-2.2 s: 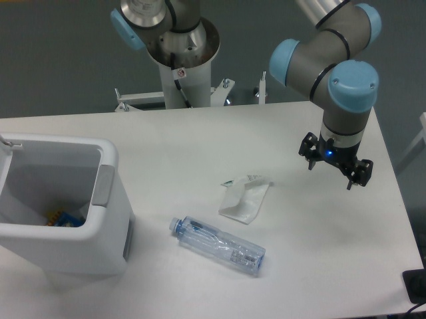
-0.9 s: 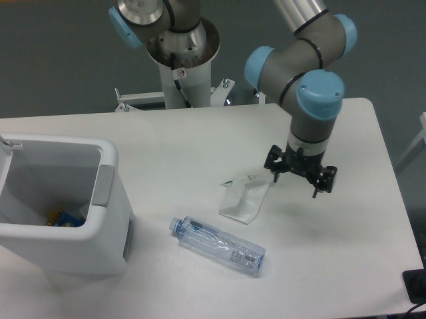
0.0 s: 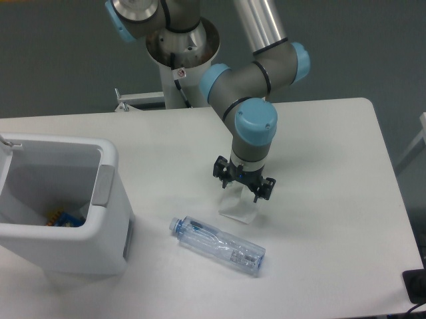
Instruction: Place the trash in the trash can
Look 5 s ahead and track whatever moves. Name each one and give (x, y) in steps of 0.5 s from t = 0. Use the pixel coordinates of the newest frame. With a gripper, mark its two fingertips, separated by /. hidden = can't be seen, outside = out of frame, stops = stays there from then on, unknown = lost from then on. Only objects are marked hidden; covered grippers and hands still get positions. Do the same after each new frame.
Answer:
white plastic wrapper: (245, 198) (247, 199) (254, 203) (259, 214) (264, 225) (233, 219) (173, 205) (114, 199) (69, 201) (77, 216) (77, 216)
gripper: (254, 198)/(223, 183) (237, 195)/(232, 193) (238, 195)/(237, 195) (249, 203)/(248, 203) (253, 215)/(252, 215) (223, 208)/(223, 208) (163, 195)/(162, 195) (82, 171)/(80, 170) (64, 184)/(34, 162) (96, 199)/(54, 172) (209, 214)/(161, 198)

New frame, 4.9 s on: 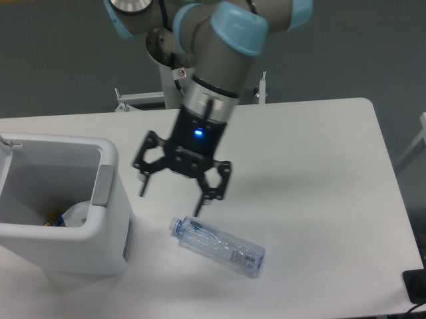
clear plastic bottle: (219, 245) (219, 245) (219, 245) (219, 245) (219, 245) (219, 243) (228, 235) (242, 236) (260, 243) (279, 254) (228, 248)
gripper: (192, 213)/(144, 194) (249, 220)/(204, 217) (262, 226)/(224, 235) (259, 238)/(228, 255) (259, 247)/(229, 267) (258, 252)/(230, 271) (253, 257)/(234, 270) (260, 255)/(240, 268) (310, 272)/(289, 288) (325, 282)/(301, 296) (293, 296)/(258, 306)

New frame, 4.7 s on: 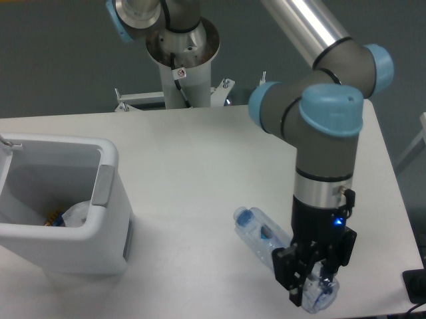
clear plastic bottle: (285, 257) (199, 243) (114, 229) (43, 231) (60, 209) (70, 209) stops
gripper: (327, 289)/(300, 301) (264, 288)/(225, 293) (139, 259)/(90, 250) (39, 269)/outside (33, 263)/outside (42, 245)/outside (179, 257)/(122, 242) (301, 240)/(250, 232) (383, 202)/(335, 198) (375, 195)/(332, 183) (364, 189)/(326, 171)

